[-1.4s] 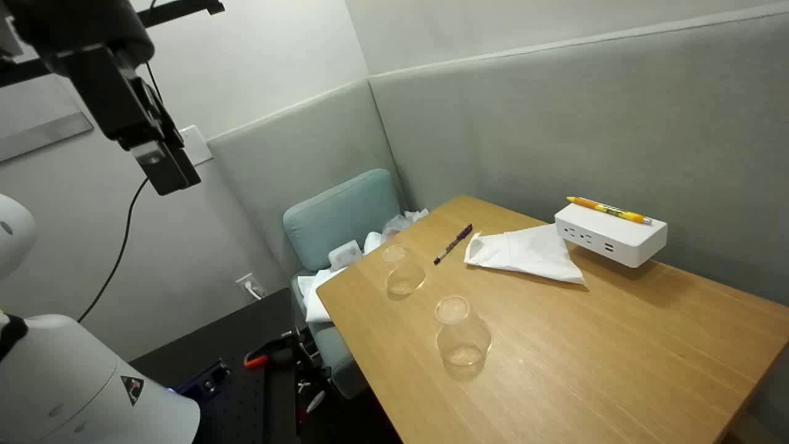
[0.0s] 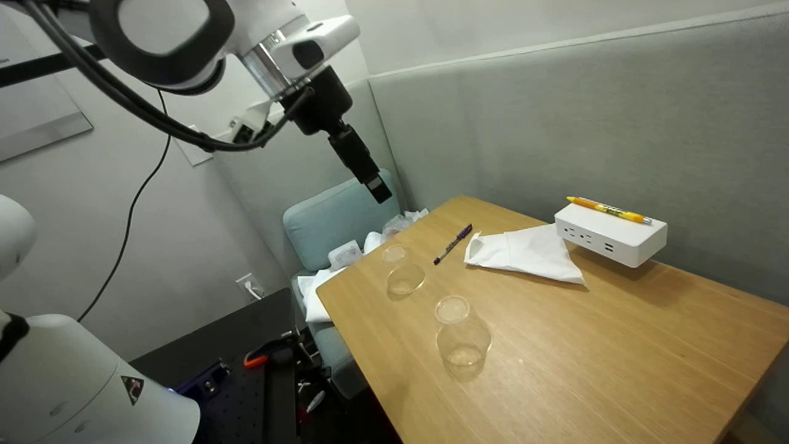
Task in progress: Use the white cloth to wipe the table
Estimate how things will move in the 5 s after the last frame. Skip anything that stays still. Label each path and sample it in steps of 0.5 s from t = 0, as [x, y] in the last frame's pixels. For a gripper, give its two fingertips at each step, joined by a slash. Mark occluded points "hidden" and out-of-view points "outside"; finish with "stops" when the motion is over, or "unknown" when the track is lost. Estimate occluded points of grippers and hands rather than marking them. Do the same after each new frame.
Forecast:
white cloth: [526, 253] [526, 253] [526, 253] [526, 253] [526, 253] [530, 247] [545, 257] [575, 287] [632, 351] [597, 353] [547, 332]
gripper: [386, 199]/[371, 180] [400, 201]/[386, 180] [450, 214]/[442, 187] [488, 244]/[483, 217] [506, 259]/[504, 231] [516, 258]/[515, 239] [526, 255]/[526, 254] [551, 287]/[551, 286] [596, 343]/[596, 342] [611, 390]/[611, 389] [509, 312]/[509, 311]

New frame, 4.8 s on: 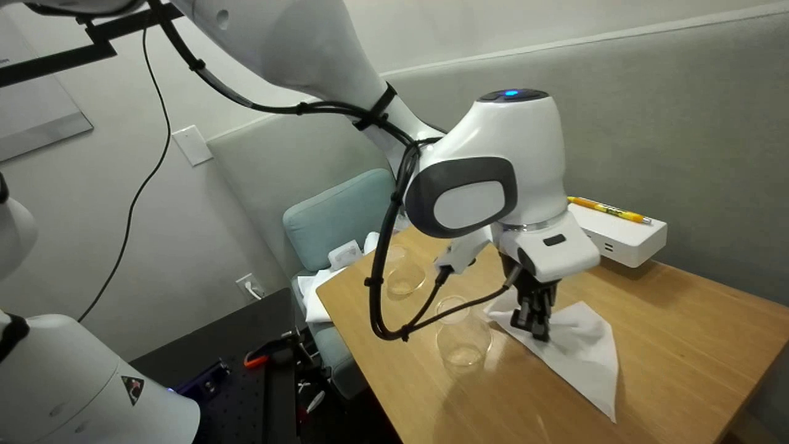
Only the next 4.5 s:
white cloth: [566, 347] [526, 317] [586, 382] [613, 399] [567, 323] [512, 221] [477, 195] [467, 219] [473, 234] [480, 248]
gripper: [543, 339]/[543, 339] [501, 311]/[501, 310] [559, 374]/[559, 373] [597, 419]/[597, 418] [527, 312]/[527, 312] [496, 197]/[496, 197] [453, 188]/[453, 188] [456, 236]/[456, 235] [472, 243]/[460, 236] [485, 195]/[453, 184]

